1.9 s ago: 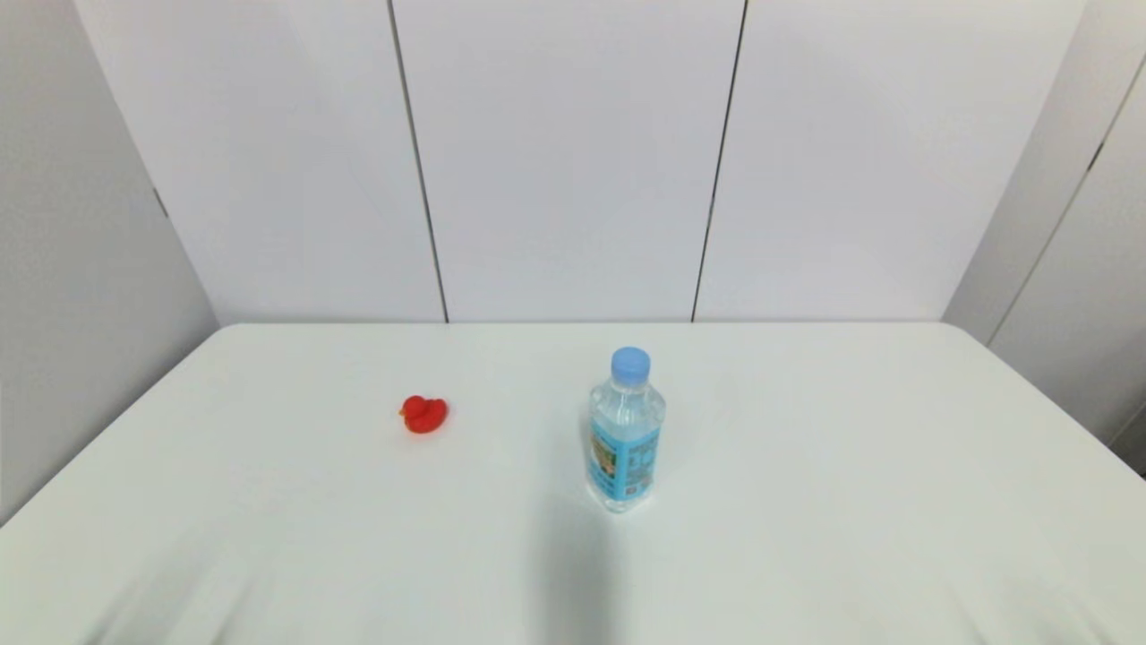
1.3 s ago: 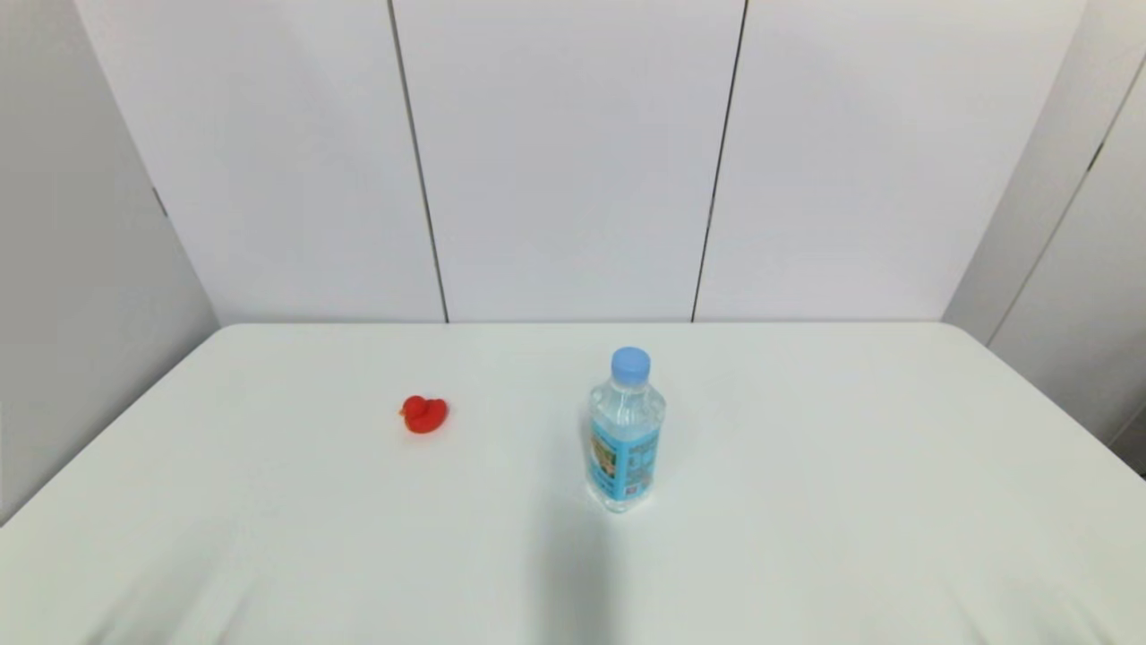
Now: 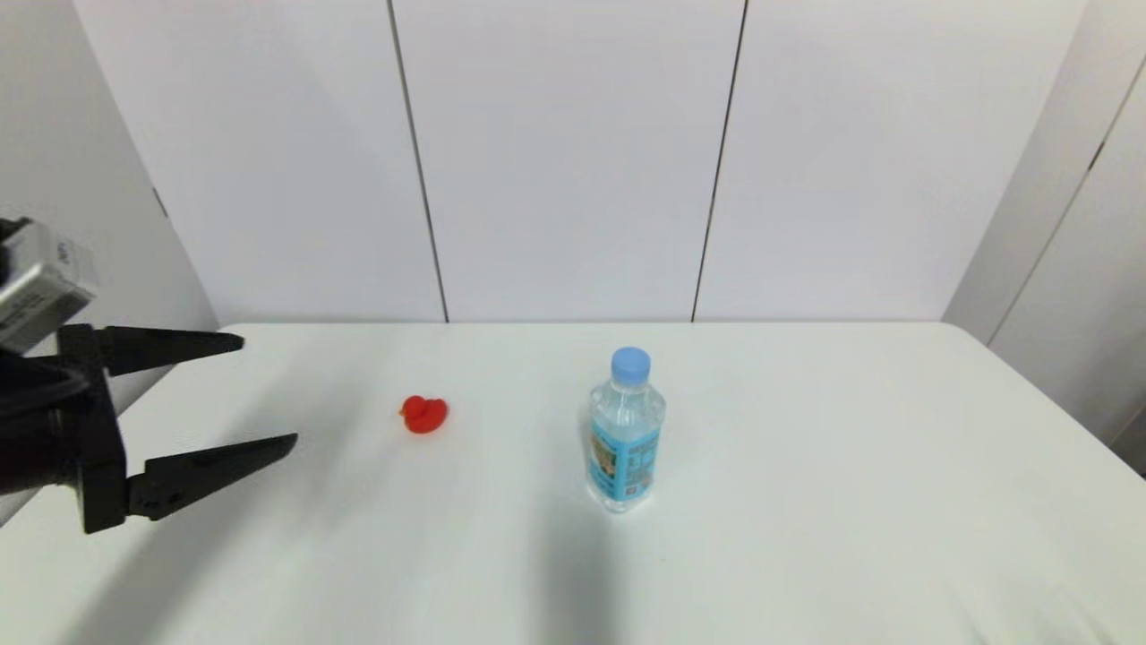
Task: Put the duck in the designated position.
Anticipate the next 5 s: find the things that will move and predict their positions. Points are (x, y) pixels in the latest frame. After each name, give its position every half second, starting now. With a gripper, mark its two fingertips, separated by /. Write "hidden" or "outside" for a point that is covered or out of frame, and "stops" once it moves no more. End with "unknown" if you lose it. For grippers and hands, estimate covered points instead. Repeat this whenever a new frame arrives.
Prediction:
red rubber duck: (423, 414) (423, 414) (423, 414) (423, 414) (423, 414) (423, 414) (423, 414) (423, 413) (422, 414) (421, 411) (435, 333)
robot's left gripper: (237, 347)/(293, 436) (332, 365)/(363, 436) (332, 390)/(362, 442) (348, 385)/(379, 433) (372, 378)/(402, 423) (385, 376)/(413, 421) (401, 382)/(428, 427) (407, 388)/(427, 424) (416, 405)/(419, 410) (415, 405)/(418, 410) (431, 329)/(435, 334)

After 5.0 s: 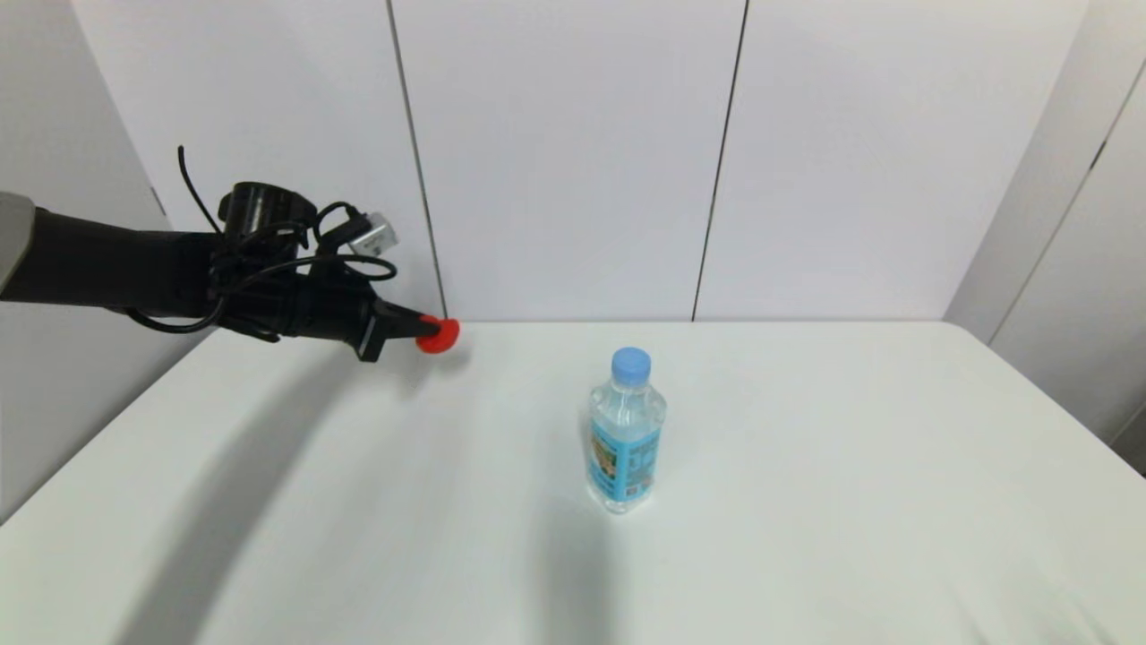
red rubber duck: (435, 333) (516, 306) (575, 333) (617, 369) (618, 382) stops
robot's left gripper: (431, 329)/(435, 334) (516, 296)/(521, 300) (580, 323)/(584, 328) (608, 361)/(613, 366) (613, 372)/(617, 377) (602, 363)/(623, 390) (571, 347)/(601, 383) (448, 367)/(481, 419) (205, 400)/(273, 481) outside outside

